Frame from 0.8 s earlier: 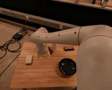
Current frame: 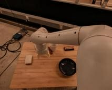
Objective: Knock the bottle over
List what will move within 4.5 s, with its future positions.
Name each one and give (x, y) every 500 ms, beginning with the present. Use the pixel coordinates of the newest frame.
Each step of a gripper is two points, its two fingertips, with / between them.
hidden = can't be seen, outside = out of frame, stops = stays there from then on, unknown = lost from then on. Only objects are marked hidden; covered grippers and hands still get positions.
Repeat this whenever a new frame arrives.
robot's right gripper: (39, 60)/(50, 59) (39, 60)/(50, 59) (39, 60)/(50, 59) (39, 60)/(50, 59) (39, 58)/(50, 56) (36, 53)/(45, 49) (34, 50)/(41, 44) (33, 48)/(39, 41) (32, 47)/(37, 40) (30, 48)/(35, 40)

